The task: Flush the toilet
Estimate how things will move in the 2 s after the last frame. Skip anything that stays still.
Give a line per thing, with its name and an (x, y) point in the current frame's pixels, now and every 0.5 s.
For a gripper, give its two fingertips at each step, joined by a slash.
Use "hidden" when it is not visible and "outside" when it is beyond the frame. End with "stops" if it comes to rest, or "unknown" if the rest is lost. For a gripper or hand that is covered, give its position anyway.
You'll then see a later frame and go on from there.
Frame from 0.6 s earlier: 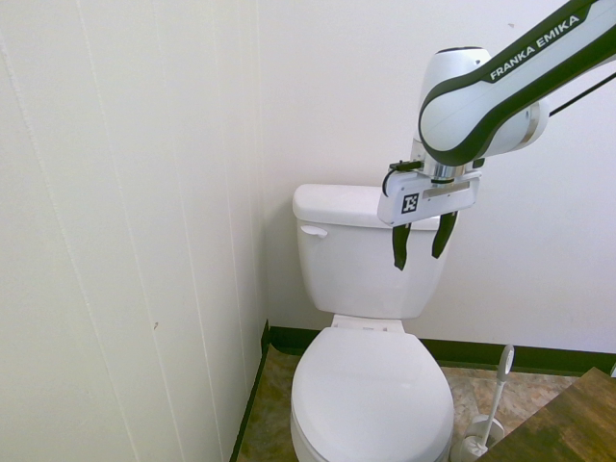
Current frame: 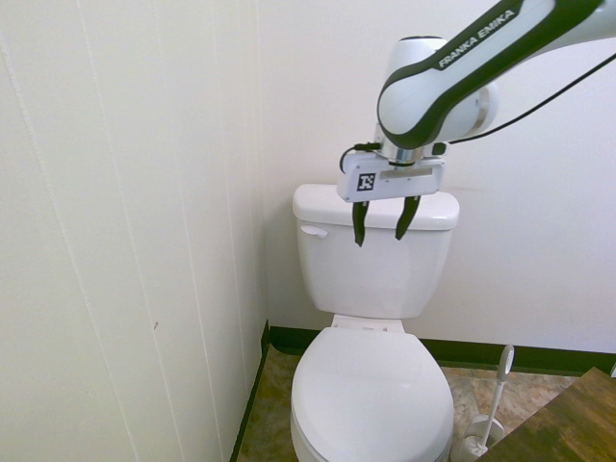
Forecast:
robot gripper: (360, 245)/(398, 239) (312, 224)/(349, 224) (299, 219)/(326, 220) (303, 222)/(316, 222) (306, 223)/(309, 223)

